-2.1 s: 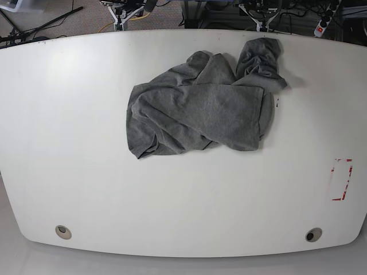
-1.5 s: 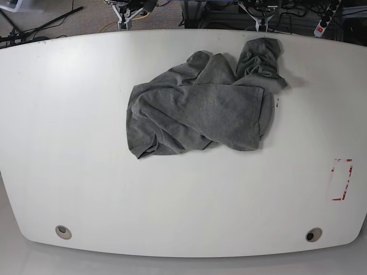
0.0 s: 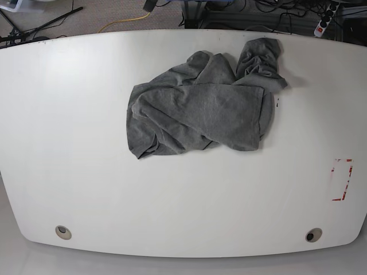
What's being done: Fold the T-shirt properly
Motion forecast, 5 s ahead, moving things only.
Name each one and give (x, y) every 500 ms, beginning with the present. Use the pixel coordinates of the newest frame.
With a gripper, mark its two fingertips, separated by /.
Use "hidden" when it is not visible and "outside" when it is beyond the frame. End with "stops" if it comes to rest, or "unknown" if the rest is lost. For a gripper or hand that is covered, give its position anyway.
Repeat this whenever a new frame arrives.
robot's left gripper: outside outside (294, 3)/outside (294, 10)/(272, 5) (295, 19)/(267, 14) (295, 27)/(266, 22) (295, 31)/(267, 26) (295, 31)/(267, 26) (295, 31)/(267, 26) (295, 33)/(267, 28) (291, 48)/(262, 43)
robot's right gripper: outside outside outside (116, 27)/(109, 28) (123, 65)/(106, 67) (125, 113)/(108, 118) (123, 140)/(107, 146) (131, 147)/(117, 151) (150, 142)/(136, 147) (143, 145)/(143, 145) (143, 145)/(143, 145)

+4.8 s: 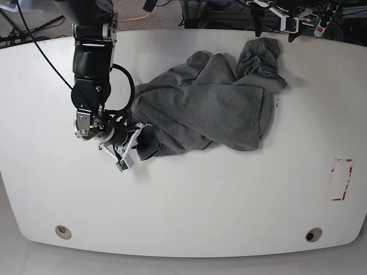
grey T-shirt: (205, 104) (205, 104) (205, 104) (205, 105) (199, 112) (194, 147) (211, 176) (247, 220) (236, 232) (231, 178) (230, 147)
robot's left gripper: (290, 39)/(262, 34) (285, 58)/(258, 52) (282, 56)/(255, 51) (280, 55)/(258, 51) (285, 56)/(284, 55) (318, 91)/(317, 91) (350, 159)/(348, 159) outside outside outside outside
robot's right gripper: (143, 145)/(143, 145) (143, 145)/(143, 146) (143, 146)/(143, 146) (143, 146)/(143, 146) (133, 160)/(133, 160) (113, 211)/(112, 212) (111, 259)/(111, 259) outside outside (79, 225)/(78, 225) (95, 161)/(95, 161)

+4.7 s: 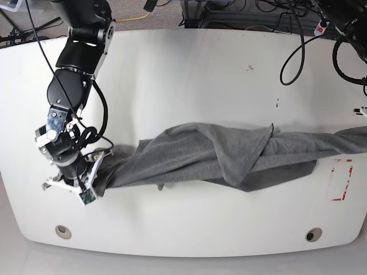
grey T-shirt: (229, 156) (231, 141) (232, 126) (232, 115) (232, 109) (231, 109) (229, 108) stops
robot's left gripper: outside outside outside/(366, 73) outside outside/(366, 69) outside/(359, 69) outside/(359, 74) outside/(357, 77) outside/(357, 82) outside/(357, 82) outside/(353, 85)
robot's right gripper: (86, 196)/(86, 196) (97, 140)/(97, 140) (108, 106)/(108, 106) (102, 95)/(102, 95) (118, 89)/(91, 94) (107, 101)/(85, 103) (111, 80)/(90, 86) (99, 73)/(77, 80) (96, 101)/(76, 102) (112, 95)/(95, 93) (125, 93)/(110, 92)

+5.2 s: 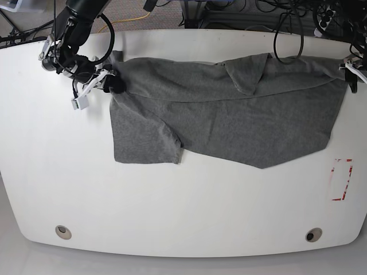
grey T-shirt: (227, 107) (227, 106) (227, 106) (226, 106) (222, 107) (218, 108) (221, 127) (226, 162) (234, 213) (238, 236) (223, 218)
robot's left gripper: outside/(357, 93) outside/(343, 132) (355, 144)/(329, 146) (336, 142)/(311, 141) (323, 143)/(306, 140) (316, 139)/(315, 139) (322, 155)/(321, 154) (344, 192)/(343, 191) outside outside outside
robot's right gripper: (121, 91)/(114, 90) (117, 89)/(116, 89) (113, 92)/(112, 92) (113, 95)/(112, 95) (112, 97)/(111, 96) (96, 104)/(96, 104) (90, 134)/(89, 134) (88, 201)/(87, 201) (85, 272)/(83, 272) outside outside

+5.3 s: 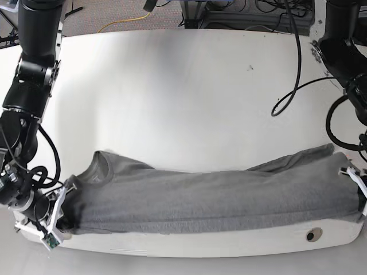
grey T-shirt: (212, 198) (203, 160) (209, 137) (203, 113) (195, 101) (195, 101) (195, 101) (195, 101) (194, 102) (196, 113) (196, 119)
robot's left gripper: outside (341, 151)/(340, 150) (338, 97)/(337, 97) (343, 55)/(342, 55) (348, 48)/(348, 48) (341, 58)/(341, 58) (339, 73)/(323, 68) (332, 89)/(316, 84) (324, 95)/(310, 91) (320, 130)/(306, 126) (322, 146)/(309, 143)
robot's right gripper: (65, 236)/(64, 237) (78, 163)/(76, 164) (85, 112)/(84, 113) (84, 75)/(83, 75) (82, 69)/(81, 70) (87, 67)/(67, 74) (69, 80)/(44, 84) (101, 124)/(81, 130) (119, 140)/(107, 144) (121, 149)/(110, 151) (117, 159)/(106, 159)

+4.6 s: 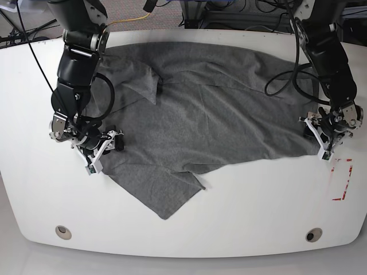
grey T-shirt: (196, 115) (196, 119) (198, 123) (201, 122) (203, 122) stops
robot's left gripper: (319, 134)/(306, 130) (323, 146)/(310, 142) (339, 145)/(326, 140) (346, 156)/(332, 151) (339, 137)/(324, 129) (341, 124)/(325, 118) (342, 124)/(326, 118) (341, 124)/(326, 117) (341, 124)/(326, 117) (351, 113)/(334, 110) (352, 104)/(330, 100)
robot's right gripper: (121, 150)/(110, 152) (114, 159)/(103, 160) (104, 167)/(94, 167) (107, 153)/(86, 159) (115, 113)/(93, 122) (127, 107)/(105, 115) (134, 104)/(112, 111) (126, 106)/(119, 109) (121, 111)/(121, 111) (121, 108)/(121, 108) (122, 107)/(121, 107)

